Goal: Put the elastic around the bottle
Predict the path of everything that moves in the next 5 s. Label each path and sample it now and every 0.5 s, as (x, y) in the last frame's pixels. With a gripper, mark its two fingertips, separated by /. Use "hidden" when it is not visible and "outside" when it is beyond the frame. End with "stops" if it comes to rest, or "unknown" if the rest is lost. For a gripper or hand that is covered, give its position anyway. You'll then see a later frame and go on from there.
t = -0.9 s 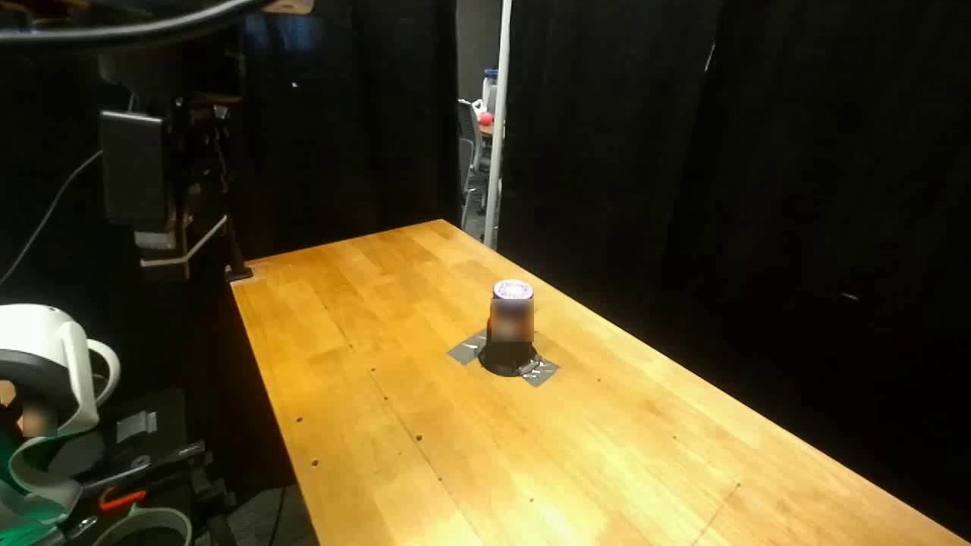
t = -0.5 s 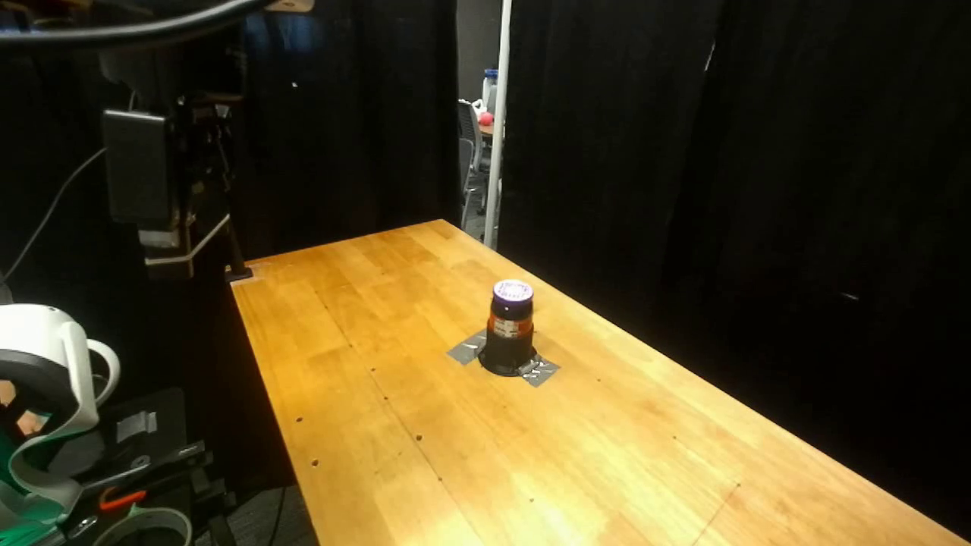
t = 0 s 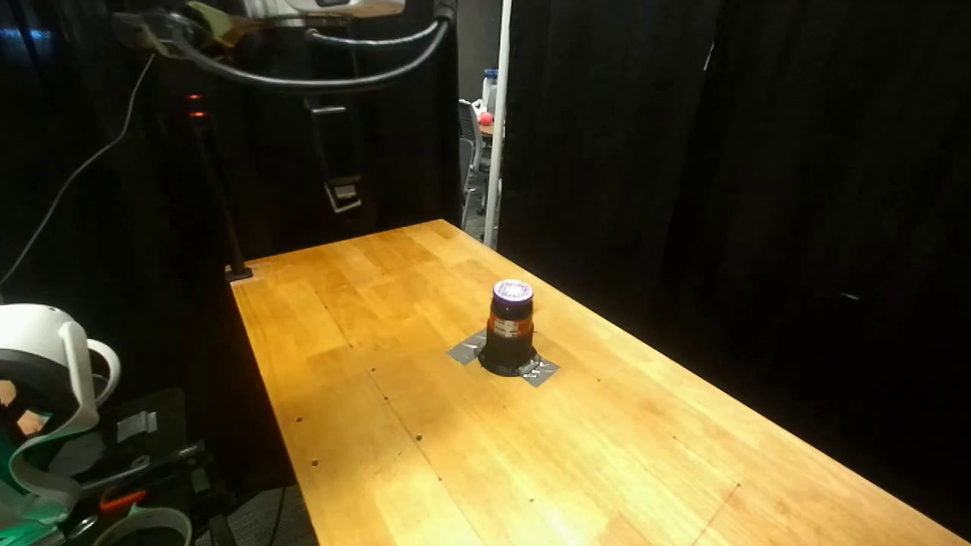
thin elastic band: (343, 197) (447, 220) (478, 246) (504, 273) (525, 297) (516, 302) (512, 306) (509, 310) (506, 313) (506, 310) (499, 312)
gripper: (353, 219)/(341, 196) (461, 232)/(439, 208) (517, 270)/(494, 246) (537, 288)/(514, 263) (538, 314)/(517, 288) (523, 321)/(502, 293) (504, 328)/(486, 295) (485, 349)/(470, 313) (497, 340)/(481, 306) (503, 331)/(486, 300) (495, 331)/(478, 302)

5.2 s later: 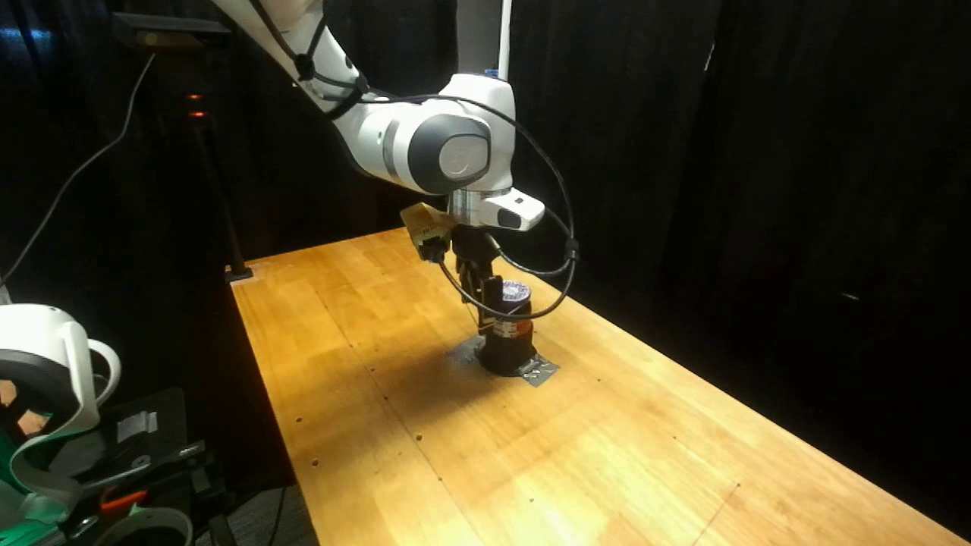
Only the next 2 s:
gripper: (485, 331)/(468, 302) (480, 323)/(471, 305) (483, 311)/(482, 309) (467, 289)/(466, 286) (459, 274)/(456, 269)

